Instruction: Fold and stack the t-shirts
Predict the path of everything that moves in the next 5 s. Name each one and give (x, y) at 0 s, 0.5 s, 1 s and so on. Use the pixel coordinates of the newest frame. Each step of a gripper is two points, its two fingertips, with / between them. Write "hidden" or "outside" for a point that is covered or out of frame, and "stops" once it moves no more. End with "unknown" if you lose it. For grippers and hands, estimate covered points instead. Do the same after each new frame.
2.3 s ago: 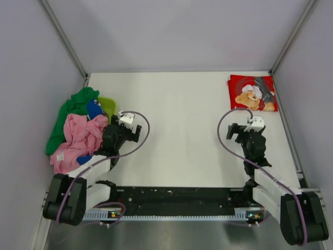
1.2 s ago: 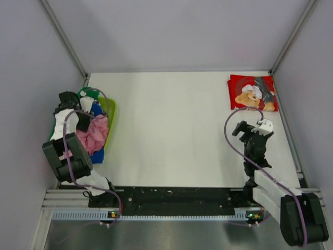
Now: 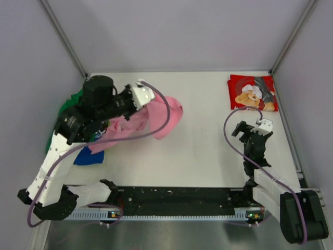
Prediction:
pink t-shirt: (141, 121) (159, 143) (159, 145) (159, 145) (159, 140) (146, 130) (148, 125) (163, 124) (164, 124) (166, 122) (176, 116)
robot's left gripper: (146, 101)/(146, 101) (178, 124)/(178, 124) (145, 100)/(153, 111) (124, 156)/(130, 168) (123, 150)/(123, 150) (89, 73)/(89, 73) (137, 63)/(137, 63) (151, 81)/(160, 93) (141, 115)/(147, 128) (166, 151)/(165, 165) (158, 140)/(158, 140)
robot's right gripper: (240, 124)/(257, 130) (232, 114)/(250, 117) (198, 124)/(209, 117) (189, 138)/(200, 132) (196, 135)/(196, 135) (181, 125)/(181, 124) (174, 139)/(174, 139) (194, 135)/(204, 135) (190, 129)/(201, 126) (200, 131)/(200, 131) (216, 109)/(217, 109)

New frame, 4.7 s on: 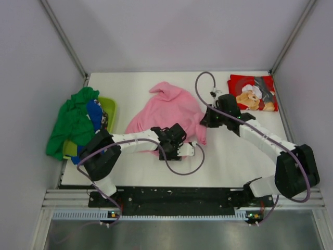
pink t-shirt: (167, 121) (184, 112) (194, 119) (192, 132) (189, 124) (188, 124) (185, 121) (182, 119) (181, 119) (185, 127) (186, 133)
robot's left gripper: (166, 149)/(166, 158) (147, 112)/(147, 112) (131, 123)/(131, 123) (144, 113)/(144, 113) (135, 96)/(140, 101) (143, 148)/(142, 158) (141, 147)/(141, 148) (126, 128)/(126, 128) (124, 129)/(124, 129) (119, 123)/(119, 123) (120, 124)/(120, 124)
robot's right gripper: (202, 123)/(202, 123) (225, 99)/(226, 99) (251, 101)/(252, 100) (213, 69)/(215, 69) (219, 96)/(233, 97) (238, 128)/(255, 134) (237, 129)/(239, 130) (227, 112)/(227, 112) (222, 115)/(223, 115) (223, 118)/(223, 118) (213, 130)/(229, 131)

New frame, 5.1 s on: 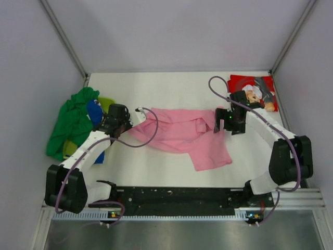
pink t-shirt: (186, 134) (186, 134) (184, 131) (182, 128) (187, 134) (186, 113) (186, 100) (176, 119) (175, 120) (176, 119) (178, 112)
robot's left gripper: (120, 124)/(120, 124) (121, 126)/(121, 126) (114, 116)/(114, 116) (91, 106)/(91, 106) (107, 84)/(107, 84) (101, 43)/(101, 43) (122, 116)/(122, 116) (124, 148)/(125, 157) (119, 167)/(120, 175) (121, 158)/(121, 158) (120, 134)/(120, 134)
robot's right gripper: (215, 132)/(232, 134) (215, 156)/(229, 158) (222, 130)/(222, 130) (282, 109)/(283, 108) (247, 53)/(247, 53) (274, 18)/(274, 18) (238, 121)/(238, 121) (228, 149)/(228, 149) (230, 146)/(230, 146) (231, 134)/(232, 134) (228, 106)/(229, 106)

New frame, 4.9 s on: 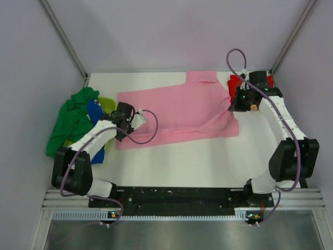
pink t-shirt: (178, 112) (178, 110) (178, 110) (179, 111) (180, 111) (181, 116) (181, 123) (180, 130) stops
robot's left gripper: (119, 136)/(119, 136) (117, 128)/(117, 128) (116, 124)/(118, 126) (125, 122)/(128, 129) (125, 136)/(126, 139) (124, 142)/(124, 142) (115, 152)/(117, 159) (191, 139)/(191, 143) (212, 153)/(211, 157) (212, 155)/(211, 160) (210, 155)/(210, 155)
robot's right gripper: (229, 110)/(229, 110) (227, 100)/(228, 100) (223, 98)/(226, 98) (228, 111)/(241, 114) (229, 125)/(230, 125) (238, 141)/(239, 142) (246, 146)/(253, 152) (231, 149)/(231, 149) (231, 156)/(231, 156) stops

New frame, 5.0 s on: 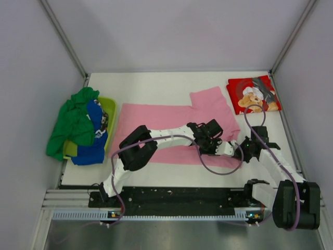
pink t-shirt: (180, 132) (180, 132) (180, 132) (181, 133) (182, 133) (182, 133) (183, 134) (185, 138) (187, 142) (187, 145) (187, 145)
robot's left gripper: (210, 155)/(210, 155) (208, 141)/(208, 141) (196, 126)/(196, 126) (186, 120)/(189, 125) (151, 122)/(153, 131) (123, 154)/(124, 163) (126, 155)/(126, 155) (131, 167)/(131, 167) (126, 172)/(127, 177) (123, 133)/(127, 141) (122, 114)/(126, 120)
robot's right gripper: (233, 155)/(233, 156) (234, 156)/(234, 156) (234, 156)/(234, 156) (233, 153)/(237, 157) (228, 136)/(239, 150) (232, 157)/(240, 170) (240, 169)/(240, 170) (246, 168)/(246, 169) (249, 168)/(249, 168) (254, 148)/(260, 164) (234, 89)/(249, 97)

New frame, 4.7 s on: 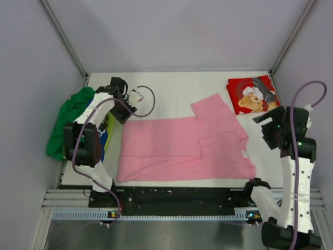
pink t-shirt: (187, 145) (187, 145) (187, 145) (187, 145) (187, 145) (186, 149) (185, 156) (185, 158) stops
robot's left gripper: (119, 117)/(125, 123) (124, 113)/(127, 118) (125, 116)/(129, 122) (128, 118)/(131, 124) (128, 119)/(129, 124) (126, 127)/(126, 127) (123, 143)/(123, 143) (122, 149)/(122, 149) (120, 149)/(121, 153) (123, 139)/(125, 145) (124, 142)/(125, 146)
robot's right gripper: (255, 119)/(264, 136) (218, 89)/(232, 92) (211, 98)/(222, 98) (213, 99)/(213, 99) (216, 92)/(216, 92) (223, 112)/(223, 112) (232, 148)/(233, 148) (241, 155)/(241, 156) (236, 157)/(248, 159) (218, 141)/(226, 141) (216, 146)/(222, 146)

